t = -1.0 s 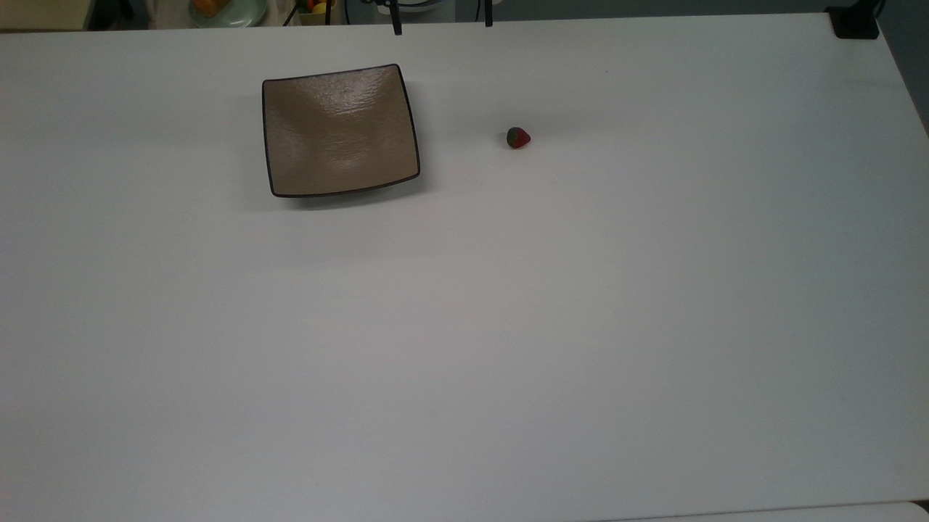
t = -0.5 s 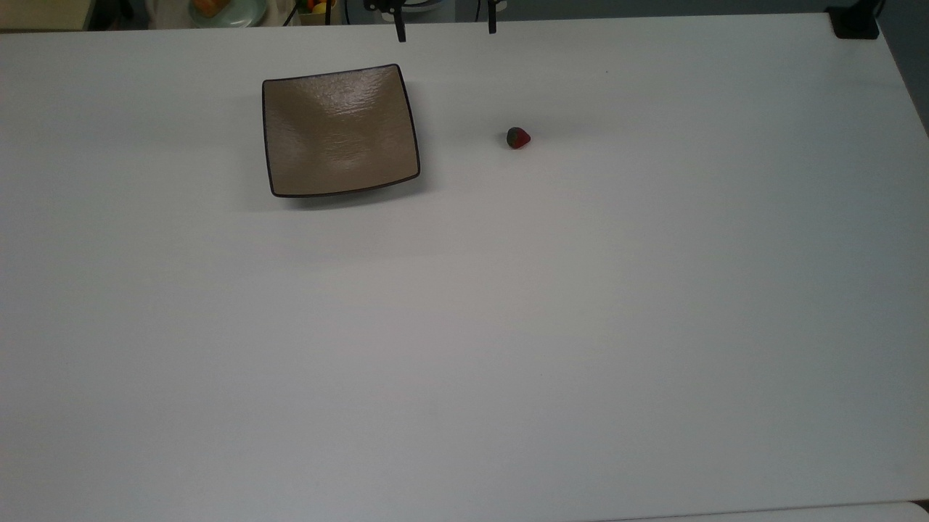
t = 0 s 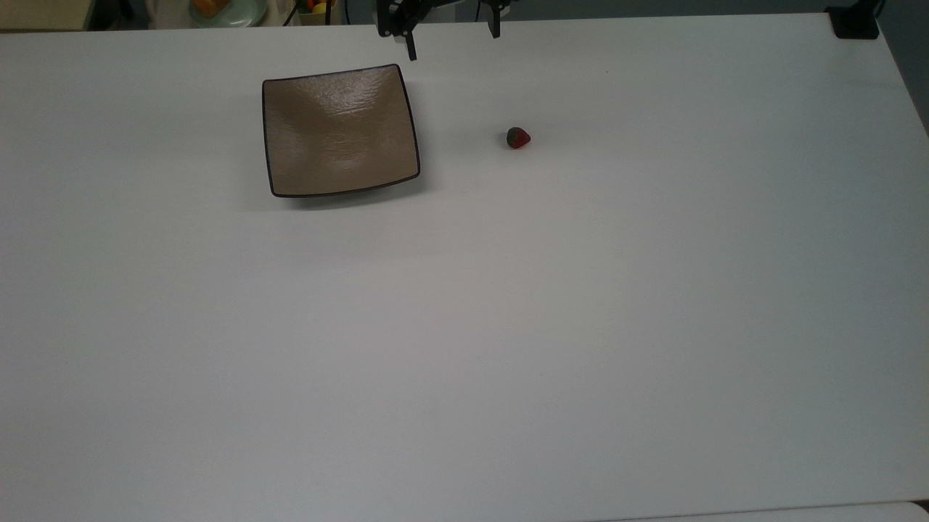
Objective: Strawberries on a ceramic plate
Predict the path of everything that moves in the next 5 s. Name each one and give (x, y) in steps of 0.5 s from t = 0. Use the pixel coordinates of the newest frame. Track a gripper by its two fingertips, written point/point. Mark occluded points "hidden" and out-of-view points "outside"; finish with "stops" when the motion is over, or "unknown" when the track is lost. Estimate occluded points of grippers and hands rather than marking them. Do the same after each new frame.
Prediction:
small red strawberry: (518, 138) (518, 138) (518, 138) (518, 138) (518, 138) (518, 138) (518, 138) (519, 138) (520, 134) (519, 109) (494, 67)
gripper: (413, 50)/(488, 30) (446, 63)/(509, 33) (475, 82)/(529, 50) (495, 114)/(542, 83) (496, 135)/(539, 104) (502, 150)/(542, 118) (507, 152)/(538, 126) (516, 148)/(532, 134) (518, 146)/(531, 136) (517, 118)/(531, 107) (490, 69)/(507, 58)

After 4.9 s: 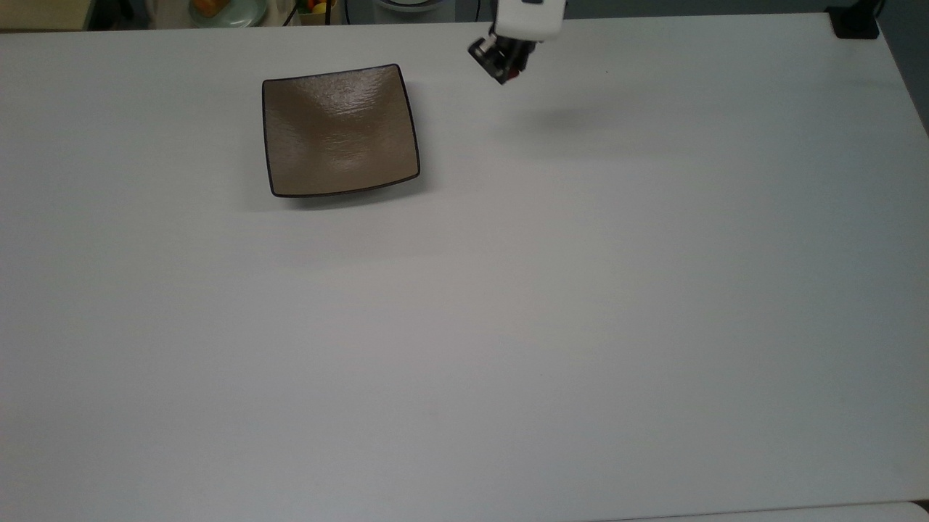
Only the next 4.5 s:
small red strawberry: (507, 71) (441, 51) (353, 54) (347, 90) (352, 126) (357, 144) stops
gripper: (500, 79)/(516, 67) (427, 55)/(448, 46) (340, 61)/(363, 55) (337, 100)/(357, 94) (342, 134)/(361, 129) (341, 149)/(365, 142) (331, 140)/(395, 129) (345, 36)/(423, 32) outside outside

